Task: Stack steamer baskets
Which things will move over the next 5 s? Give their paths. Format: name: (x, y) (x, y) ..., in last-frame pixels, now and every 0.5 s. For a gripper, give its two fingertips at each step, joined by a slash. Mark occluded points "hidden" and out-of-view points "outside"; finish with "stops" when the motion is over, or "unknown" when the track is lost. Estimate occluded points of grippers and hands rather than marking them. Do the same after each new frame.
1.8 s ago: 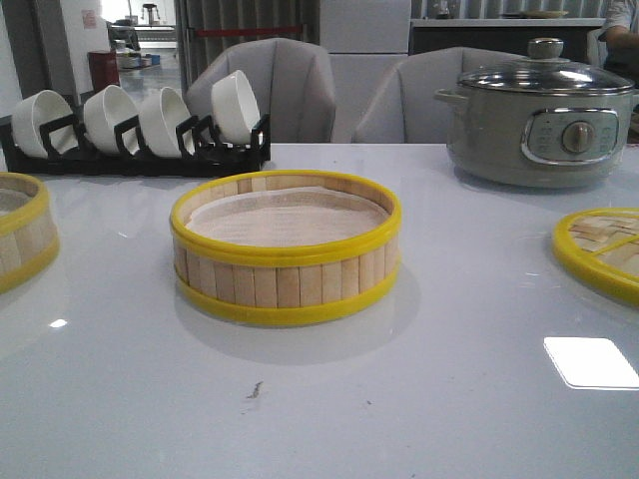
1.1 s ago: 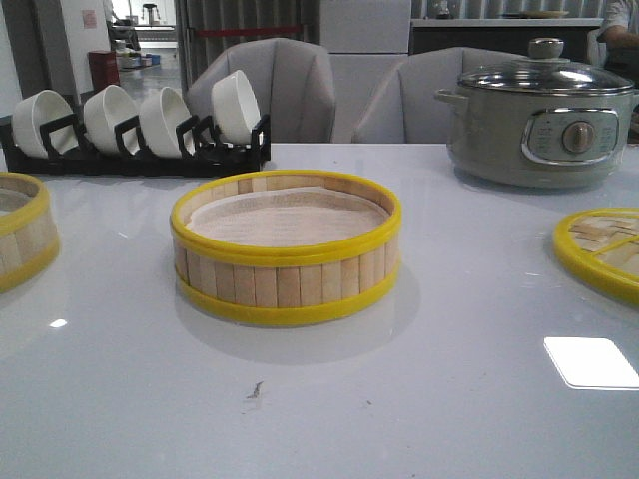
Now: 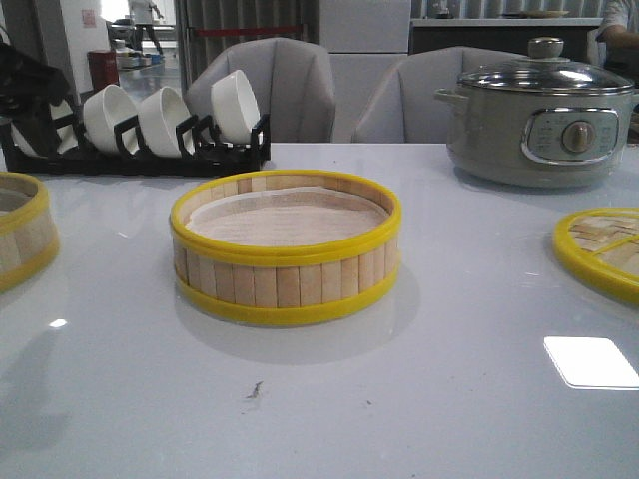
bamboo steamer basket with yellow rims: (20, 232) (20, 232) (30, 198) (43, 155) (196, 134) (243, 160) (280, 181) (283, 184) stops
left gripper: (0, 138)/(44, 157) (5, 201)/(64, 224) (33, 175)/(81, 196) (69, 126)/(99, 142) (265, 100)/(294, 116) (317, 133)/(346, 150) (356, 159)/(389, 178) (356, 157)/(401, 179) (365, 122)/(416, 143) (377, 73)/(429, 91) outside

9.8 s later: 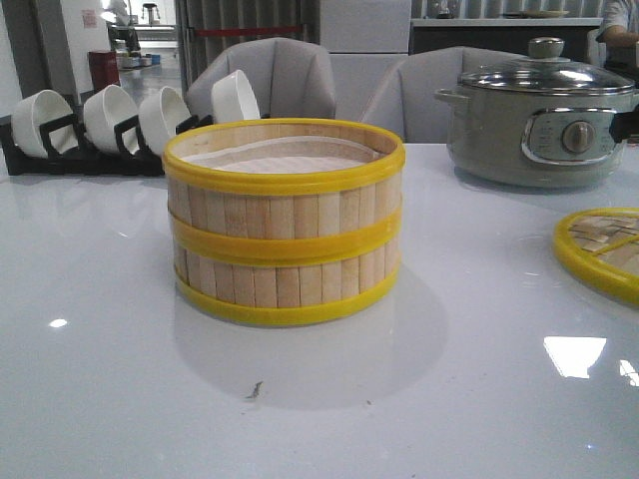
woven steamer lid with yellow rim: (607, 252) (607, 252) (607, 252) (590, 165) (435, 47) (343, 76) (283, 122) (284, 129) (285, 131) (286, 132) (285, 140)
right gripper: outside outside outside (618, 113)/(637, 112) outside outside (273, 78)/(302, 73) (273, 87)/(302, 81) (274, 89)/(303, 83) (274, 90)/(303, 84) (267, 95)/(308, 86)

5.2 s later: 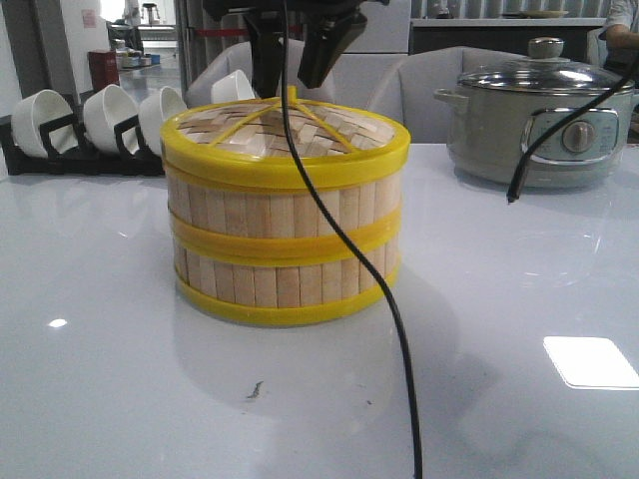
right gripper: (265, 97)/(310, 87) (258, 32)/(307, 26) outside outside outside outside outside outside outside outside outside

